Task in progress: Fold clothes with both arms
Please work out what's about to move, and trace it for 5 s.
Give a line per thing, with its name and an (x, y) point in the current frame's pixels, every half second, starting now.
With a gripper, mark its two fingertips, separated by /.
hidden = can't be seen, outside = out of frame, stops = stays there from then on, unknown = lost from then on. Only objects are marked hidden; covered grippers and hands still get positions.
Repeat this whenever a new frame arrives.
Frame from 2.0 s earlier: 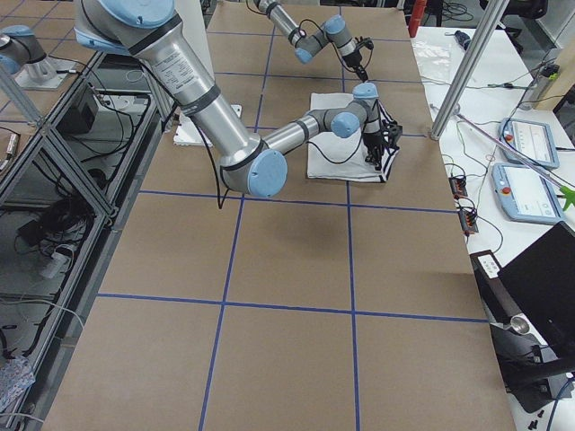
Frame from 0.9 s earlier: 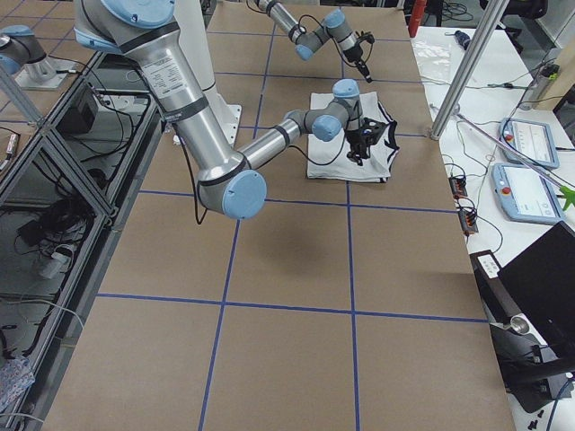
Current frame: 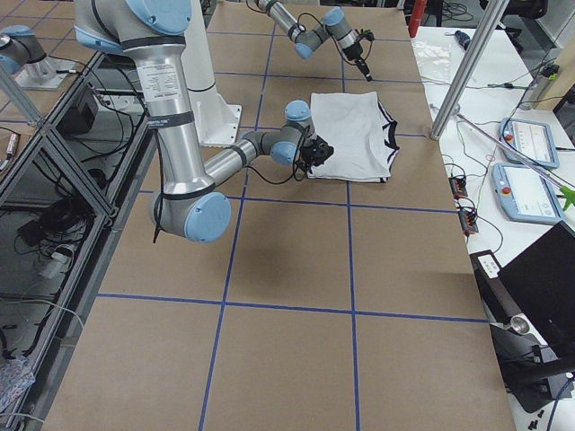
grey shirt with black trim: (350, 137) (350, 137) (350, 137) (350, 137) (332, 142) (311, 147) (294, 151) (283, 153) (273, 155) stops
robot's left gripper: (369, 80)/(371, 82) (369, 80)/(370, 82) (369, 80)/(370, 82) (369, 80)/(371, 81) (369, 79)/(371, 80) (364, 77)/(366, 78) (348, 79)/(349, 79) (316, 85)/(319, 84) (294, 94)/(299, 95) (281, 101)/(286, 105) (280, 103)/(284, 107)
robot's right gripper: (322, 163)/(311, 172) (322, 167)/(310, 177) (320, 169)/(308, 179) (315, 172)/(314, 173) (308, 169)/(307, 170) (273, 160)/(272, 161) (221, 160)/(220, 161) (212, 155)/(208, 158) (255, 140)/(239, 154) (295, 136)/(281, 152) (308, 133)/(295, 149)

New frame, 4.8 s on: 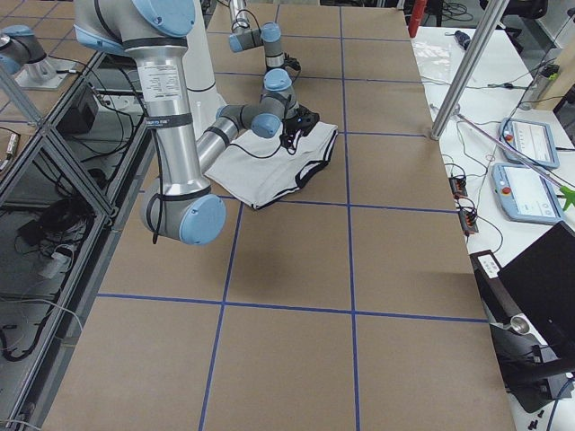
grey shirt with black trim: (270, 155) (276, 152) (283, 148) (289, 145) (320, 129) (329, 125) stops
robot's left gripper: (280, 102)/(284, 106) (280, 104)/(283, 107) (282, 106)/(282, 106) (304, 98)/(304, 98) (360, 88)/(360, 88) (382, 90)/(383, 90) (369, 88)/(374, 90) (365, 82)/(369, 85) stops
robot's right gripper: (306, 132)/(293, 149) (309, 134)/(296, 151) (310, 136)/(297, 153) (313, 135)/(300, 152) (314, 133)/(302, 150) (316, 127)/(304, 144) (316, 122)/(305, 138) (298, 119)/(295, 134) (293, 126)/(295, 138) (288, 140)/(291, 151) (286, 138)/(290, 150)

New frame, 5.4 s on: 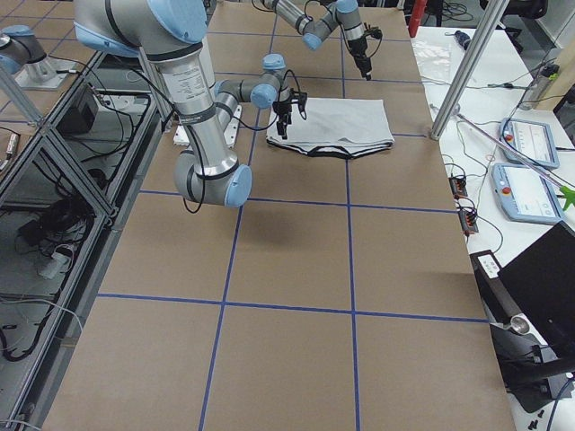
grey shirt with black trim: (330, 127) (330, 127) (330, 127) (330, 127) (330, 127) (330, 127) (328, 127) (322, 128) (320, 129) stops
robot's left gripper: (365, 78)/(369, 81) (364, 78)/(368, 81) (364, 77)/(368, 80) (363, 76)/(367, 78) (363, 74)/(367, 77) (363, 73)/(367, 75) (362, 72)/(366, 74) (338, 74)/(343, 75) (295, 87)/(300, 88) (263, 96)/(269, 99) (254, 99)/(260, 102)
robot's right gripper: (289, 126)/(286, 140) (287, 123)/(276, 137) (280, 127)/(269, 140) (279, 130)/(268, 142) (278, 134)/(270, 141) (275, 136)/(273, 138) (276, 135)/(275, 136) (266, 133)/(264, 134) (260, 131)/(258, 133) stops

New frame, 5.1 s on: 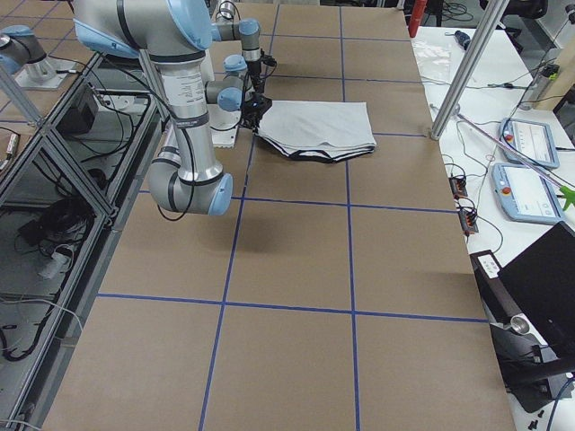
grey shirt with black trim: (315, 129) (315, 129) (315, 129) (312, 129) (310, 129) (311, 130) (317, 131) (321, 132) (324, 132) stops
robot's left gripper: (254, 99)/(259, 103) (254, 101)/(258, 103) (256, 100)/(257, 100) (251, 89)/(252, 89) (246, 83)/(247, 83) (268, 79)/(269, 79) (295, 71)/(295, 71) (307, 77)/(307, 77) (317, 81)/(317, 82) (330, 83)/(330, 83) (336, 88)/(336, 88)
robot's right gripper: (258, 131)/(257, 132) (258, 130)/(257, 131) (258, 129)/(257, 131) (250, 129)/(248, 130) (245, 124)/(244, 126) (268, 114)/(267, 115) (292, 112)/(291, 114) (313, 117)/(311, 119) (327, 121)/(326, 123) (340, 123)/(338, 125) (345, 129)/(343, 130)

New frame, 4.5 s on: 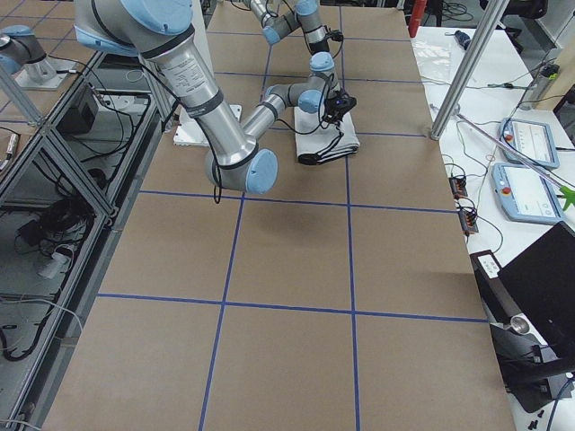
robot's left gripper: (331, 83)/(331, 84) (337, 88)/(337, 88) (347, 88)/(347, 88) (350, 86)/(350, 86) (352, 90)/(353, 90) (361, 84)/(365, 87) (362, 73)/(363, 77) (361, 44)/(359, 48) (363, 14)/(359, 18) outside outside
robot's right gripper: (340, 124)/(339, 125) (345, 129)/(343, 130) (346, 127)/(344, 128) (344, 127)/(342, 128) (348, 130)/(341, 135) (363, 135)/(348, 148) (370, 150)/(359, 166) (370, 184)/(366, 205) (368, 220)/(369, 246) (351, 249)/(353, 279) (332, 260)/(333, 290)

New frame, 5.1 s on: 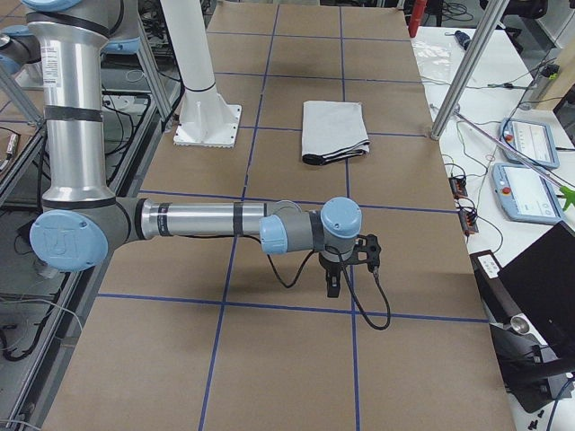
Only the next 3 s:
robot's right gripper: (331, 260)/(332, 290) (329, 263)/(330, 293) (328, 268)/(328, 298) (328, 270)/(329, 300) stops

